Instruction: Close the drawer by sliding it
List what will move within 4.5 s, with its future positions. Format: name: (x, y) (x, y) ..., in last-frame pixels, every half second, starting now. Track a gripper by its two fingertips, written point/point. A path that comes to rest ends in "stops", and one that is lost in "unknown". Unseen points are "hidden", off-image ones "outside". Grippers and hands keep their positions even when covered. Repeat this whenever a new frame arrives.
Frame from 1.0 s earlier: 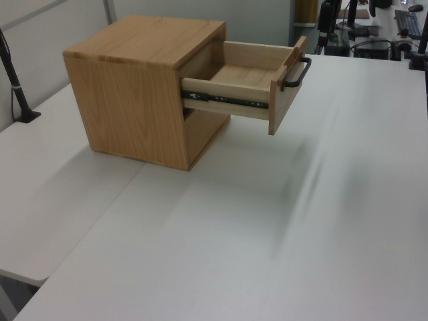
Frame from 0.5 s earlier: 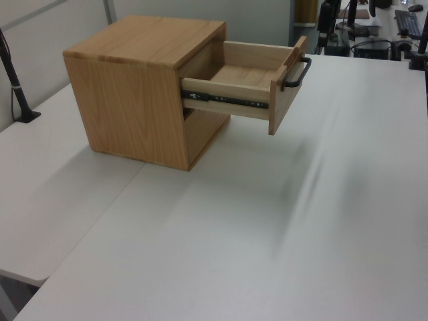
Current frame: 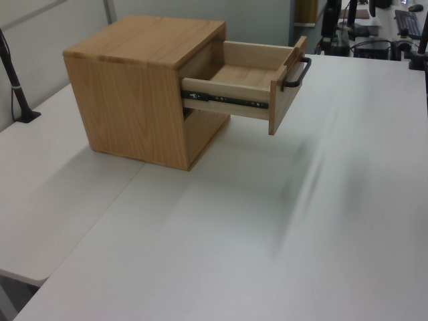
wooden drawer with black handle: (246, 83) (246, 83) (239, 82) (206, 78) (172, 73) (160, 71) stops
gripper: (330, 37)/(325, 50) (326, 60)/(324, 70) (308, 80)/(308, 80) (264, 74)/(264, 74) (230, 69)/(230, 69) (218, 66)/(218, 66) (258, 53)/(242, 57) (341, 25)/(319, 37) (330, 31)/(321, 45) unknown

